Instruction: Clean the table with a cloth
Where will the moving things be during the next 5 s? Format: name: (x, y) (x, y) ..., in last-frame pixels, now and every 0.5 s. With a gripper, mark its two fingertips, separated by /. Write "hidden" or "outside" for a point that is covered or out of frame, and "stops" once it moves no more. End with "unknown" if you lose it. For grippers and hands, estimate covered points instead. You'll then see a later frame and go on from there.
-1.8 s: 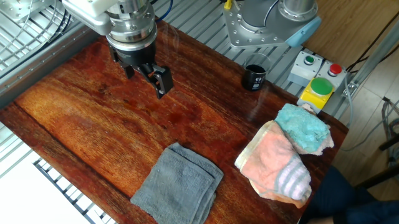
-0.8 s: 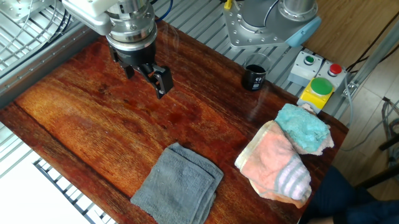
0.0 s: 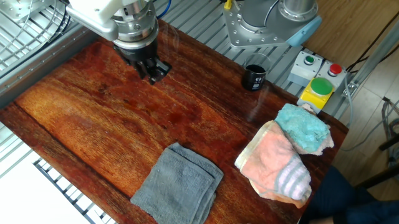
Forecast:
gripper: (149, 78)/(148, 77) (148, 74)/(148, 74) (145, 73)/(145, 73) (147, 104)/(147, 104) (173, 144)/(146, 133) (188, 168)/(153, 158) (196, 186)/(161, 177) (196, 191)/(162, 184) stops

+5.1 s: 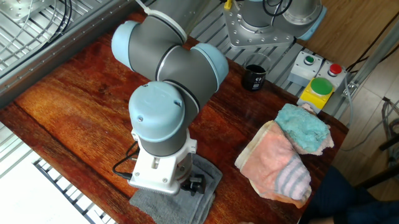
gray cloth: (178, 187) (176, 189) (172, 190) (168, 190) (166, 188) (162, 181) (160, 158) (159, 131) (161, 116) (165, 109) (166, 107)
gripper: (194, 192)/(161, 184) (192, 196)/(159, 189) (175, 198)/(162, 195) (162, 195)/(162, 195) (157, 192)/(156, 192) (152, 185)/(151, 185) (149, 169)/(149, 169) (143, 137)/(143, 137) (145, 119)/(145, 119) (154, 112)/(153, 112) (158, 109)/(157, 109)

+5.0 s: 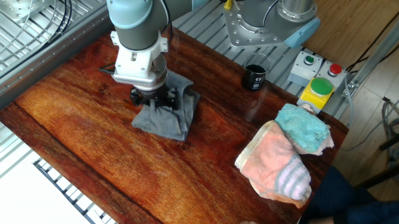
gray cloth: (166, 107) (161, 107) (156, 108) (130, 97) (118, 95) (138, 95) (166, 103) (185, 110) (188, 113) (169, 109) (154, 102)
gripper: (158, 109)/(157, 109) (151, 115)/(151, 115) (129, 106)/(129, 106) (99, 96)/(99, 96) (96, 95)/(95, 95) (137, 105)/(137, 105) (166, 111)/(166, 111) (187, 123)/(186, 123) (188, 123)/(187, 123) (163, 116)/(162, 116) (142, 105)/(141, 105)

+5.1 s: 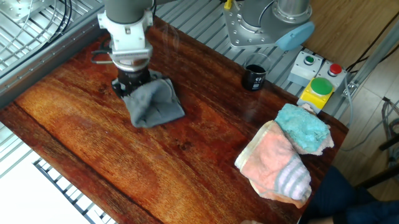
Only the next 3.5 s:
gray cloth: (152, 101) (151, 90) (164, 84) (181, 92) (198, 116) (200, 132) (190, 139) (190, 139)
gripper: (138, 101)/(138, 101) (137, 86)/(137, 86) (160, 80)/(160, 80) (180, 99)/(180, 99) (197, 123)/(196, 123) (205, 130)/(175, 126) (171, 111)/(154, 111) (134, 96)/(134, 96)

